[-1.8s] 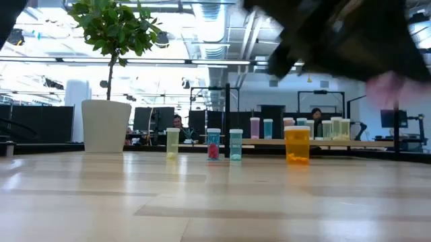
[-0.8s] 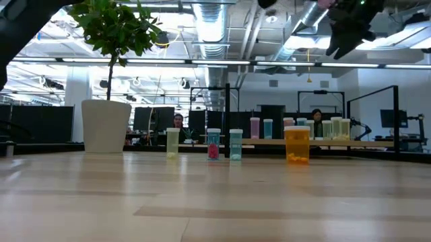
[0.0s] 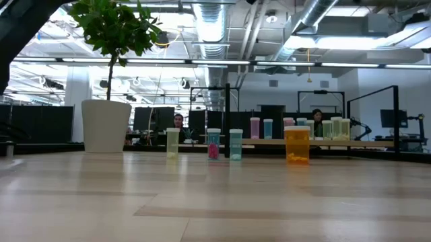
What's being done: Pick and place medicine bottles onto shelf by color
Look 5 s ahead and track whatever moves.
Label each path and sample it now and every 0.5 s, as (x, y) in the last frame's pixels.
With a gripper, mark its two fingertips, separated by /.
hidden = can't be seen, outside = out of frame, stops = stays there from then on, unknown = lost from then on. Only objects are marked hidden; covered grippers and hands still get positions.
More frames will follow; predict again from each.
pink pill bottle: hidden hidden hidden hidden hidden hidden (345, 29) (342, 57) (329, 92) (317, 115) (322, 127)
robot's left gripper: outside outside outside outside outside outside outside (251, 26)/(269, 20) (243, 32)/(260, 27) (234, 36)/(251, 32) (233, 36)/(250, 33)
robot's right gripper: outside/(318, 6) outside outside outside outside outside (333, 11)/(337, 18) (343, 44)/(348, 47) (326, 84)/(330, 86) (317, 109)/(319, 109) (323, 122)/(326, 122)

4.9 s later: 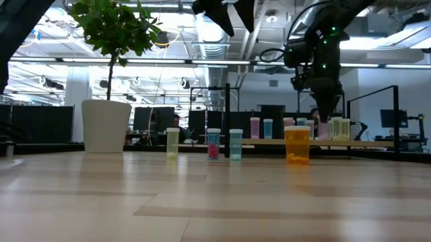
pink pill bottle: (324, 127) (316, 128) stops
blue bottle with red pills: (213, 144) (213, 144) (213, 144) (213, 144) (213, 144) (213, 144) (215, 144) (223, 136) (249, 92) (277, 41) (289, 21)
robot's left gripper: (232, 36)/(250, 33) (232, 36)/(250, 33) (233, 36)/(250, 33) (230, 54)/(247, 50) (198, 114)/(219, 115) (208, 127)/(230, 128) (205, 140)/(223, 143) (217, 142)/(223, 143) (251, 83)/(259, 80) (279, 32)/(286, 26) (287, 23)/(294, 16)
robot's right gripper: (324, 121)/(326, 121) (316, 123)/(319, 123) (315, 122)/(320, 122) (318, 90)/(321, 92) (338, 46)/(340, 51) (341, 40)/(343, 46) (340, 41)/(342, 46) (341, 41)/(343, 46) (334, 36)/(334, 41) (322, 10)/(319, 18) (309, 17)/(306, 24)

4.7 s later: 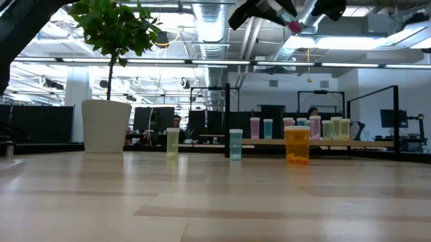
blue bottle with red pills: (288, 21) (290, 21) (287, 20) (287, 20) (296, 8) hidden hidden hidden hidden (325, 19) hidden
robot's left gripper: (286, 24)/(293, 18) (287, 23)/(294, 16) (290, 21)/(296, 14) (288, 21)/(295, 15) outside outside outside outside (281, 5)/outside (220, 16)/(232, 10) (194, 30)/(201, 29)
robot's right gripper: (316, 7)/(313, 16) (299, 20)/(297, 27) (293, 25)/(291, 32) (311, 15)/(309, 23) outside/(311, 13) outside/(304, 3) outside (326, 3)/(325, 9) (341, 7)/(343, 11) (311, 34)/(314, 37) (313, 67)/(319, 69)

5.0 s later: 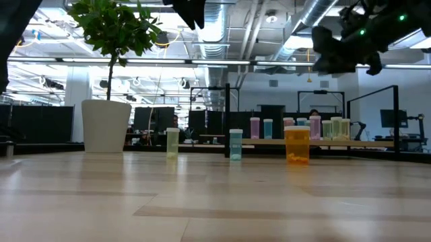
blue bottle with red pills: hidden hidden hidden (260, 102) (256, 109) (252, 116) (246, 122) (243, 126) stops
robot's right gripper: (313, 67)/(319, 69) (307, 98)/(315, 99) (281, 112)/(288, 112) (251, 102)/(255, 104) (243, 111)/(247, 113) (245, 121)/(249, 123) (243, 130)/(247, 132) (235, 132)/(240, 134) (234, 132)/(242, 135) (245, 127)/(253, 129) (267, 97)/(274, 106)

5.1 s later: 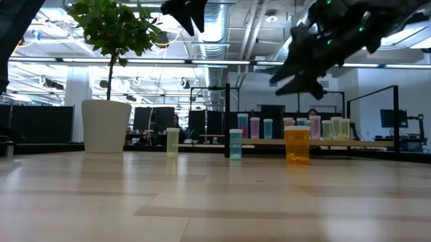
robot's left gripper: (193, 36)/(202, 33) (191, 31)/(201, 27) (194, 22)/(205, 15) outside outside stops
robot's right gripper: (270, 85)/(276, 97) (294, 75)/(300, 89) (266, 92)/(270, 102) (241, 108)/(241, 114) (236, 130)/(235, 131) (231, 113)/(232, 116) (226, 128)/(228, 129) (227, 129)/(230, 129) (231, 132)/(234, 133) (233, 145)/(237, 145) (229, 142)/(233, 143)

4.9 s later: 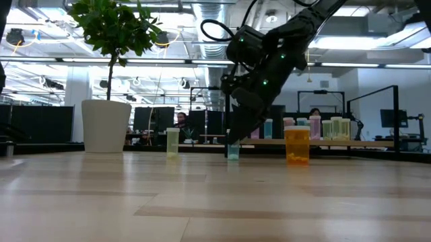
teal bottle with white pills: (234, 145) (236, 132) (259, 108) (303, 104) (332, 116) (345, 122) (349, 122) (356, 120) (359, 122) (358, 124) (358, 126)
robot's right gripper: (230, 143)/(234, 143) (233, 137)/(235, 137) (249, 102)/(251, 104) (306, 109)/(311, 111) (337, 115)/(345, 116) (336, 119)/(345, 120) (345, 121)/(354, 121) (349, 120)/(358, 119) (353, 119)/(363, 118) (352, 122)/(362, 122) (350, 125)/(360, 124)

